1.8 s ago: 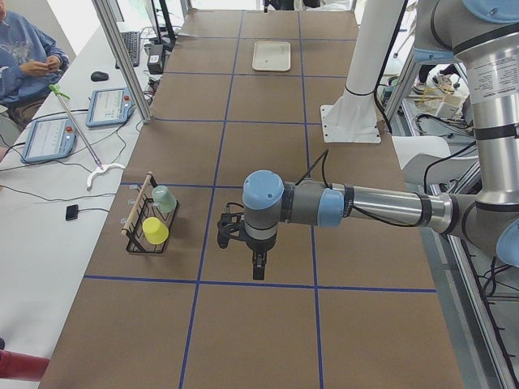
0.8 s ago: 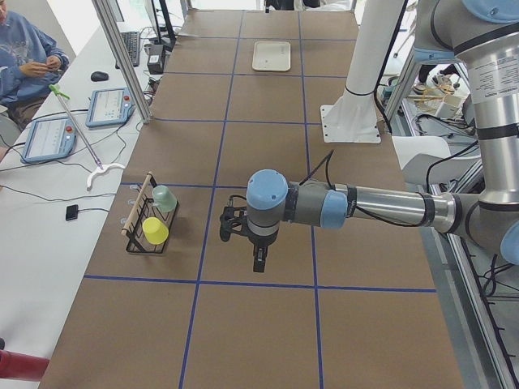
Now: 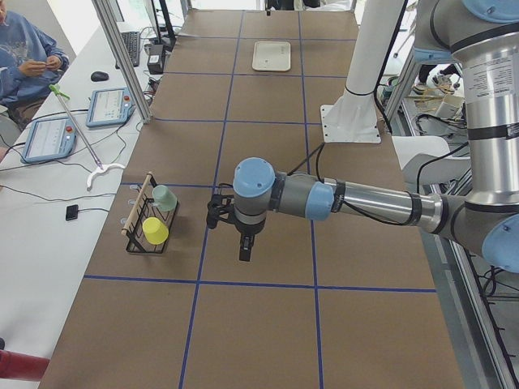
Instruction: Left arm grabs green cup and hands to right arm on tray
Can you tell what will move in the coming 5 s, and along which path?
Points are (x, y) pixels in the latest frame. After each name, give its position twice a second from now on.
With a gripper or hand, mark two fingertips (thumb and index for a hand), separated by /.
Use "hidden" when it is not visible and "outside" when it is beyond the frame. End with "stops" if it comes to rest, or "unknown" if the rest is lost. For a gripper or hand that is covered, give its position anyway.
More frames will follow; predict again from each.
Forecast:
hand on the right: (47, 60)/(46, 65) (47, 60)/(47, 65) (48, 60)/(48, 66) (47, 59)/(46, 64) (45, 56)/(45, 62) (40, 51)/(40, 57) (38, 51)/(39, 57) (42, 56)/(42, 61) (44, 58)/(44, 63) stops
robot's left gripper: (244, 255)/(249, 227) (206, 223)/(212, 198) (189, 198)/(195, 177) (178, 193)/(186, 174) (172, 198)/(180, 179) (167, 201)/(174, 183) (163, 203)/(171, 185) (162, 203)/(169, 185) (161, 204)/(168, 187) (160, 203)/(167, 186) (160, 199)/(165, 186)

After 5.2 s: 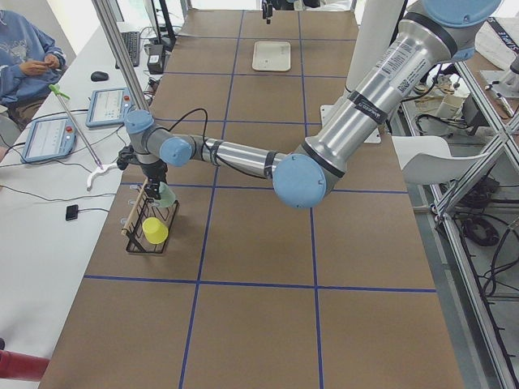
pale green cup: (162, 194) (168, 171) (175, 148) (181, 125) (209, 93) hidden hidden hidden (256, 27) (257, 24) (259, 22)
robot's left gripper: (157, 197)/(163, 184) (148, 184)/(154, 171) (155, 164)/(160, 150) (178, 130)/(177, 116) (209, 100)/(205, 86) (232, 79)/(226, 64) (247, 60)/(238, 45) (256, 41)/(246, 28) (263, 39)/(253, 25) stops
robot's right gripper: (269, 23)/(265, 18) (269, 24)/(265, 19) (267, 25)/(263, 20) (255, 27)/(251, 21) (243, 35)/(240, 30) (243, 44)/(243, 42) (246, 42)/(248, 47) (252, 33)/(255, 42) (254, 23)/(260, 37) (258, 22)/(264, 38) (262, 21)/(268, 38)

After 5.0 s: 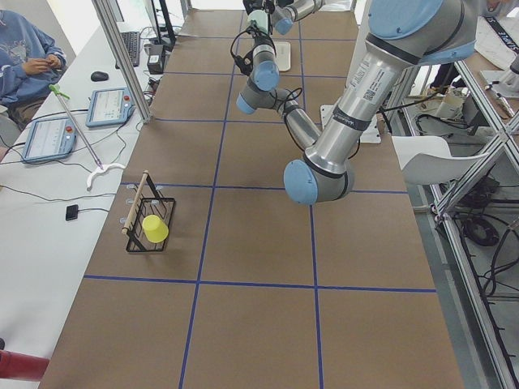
pale green cup: (259, 22) (262, 21) (264, 21) (266, 22) (267, 22) (268, 24) (268, 25) (264, 32) (260, 40) (262, 41) (264, 43)
robot's left gripper: (265, 35)/(254, 22) (268, 34)/(258, 22) (271, 33)/(260, 21) (272, 34)/(261, 22) (274, 35)/(263, 23) (275, 38)/(262, 24) (275, 46)/(260, 29) (262, 77)/(249, 60) (250, 102)/(239, 83) (245, 114)/(234, 95) (244, 116)/(233, 97)
robot's right gripper: (262, 21)/(268, 38) (265, 23)/(270, 40) (267, 26)/(271, 40) (270, 29)/(272, 34) (271, 28)/(272, 33) (272, 29)/(273, 30) (273, 29)/(273, 30) (266, 36)/(266, 37) (260, 40)/(260, 40) (259, 38)/(259, 38) (264, 38)/(264, 38)

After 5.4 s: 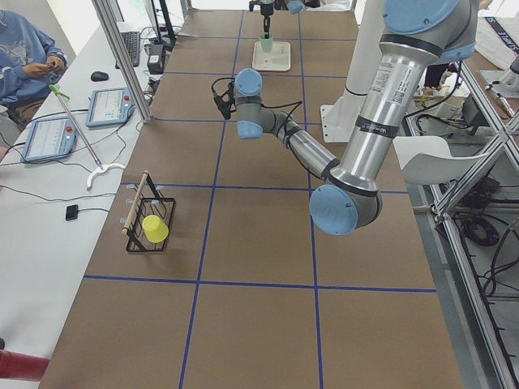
robot's left gripper: (246, 114)/(235, 95) (246, 112)/(235, 93) (246, 112)/(235, 93) (247, 111)/(236, 91) (246, 110)/(235, 90) (239, 118)/(230, 98) (223, 161)/(220, 138) (216, 225)/(222, 200) (225, 271)/(236, 244) (235, 274)/(244, 245) (236, 273)/(245, 244)
robot's right gripper: (268, 38)/(268, 38) (270, 38)/(270, 38) (271, 39)/(271, 39) (271, 40)/(271, 39) (269, 38)/(270, 32) (265, 26)/(266, 21) (258, 10)/(258, 4) outside (257, 1)/outside (257, 4)/outside (257, 5)/outside

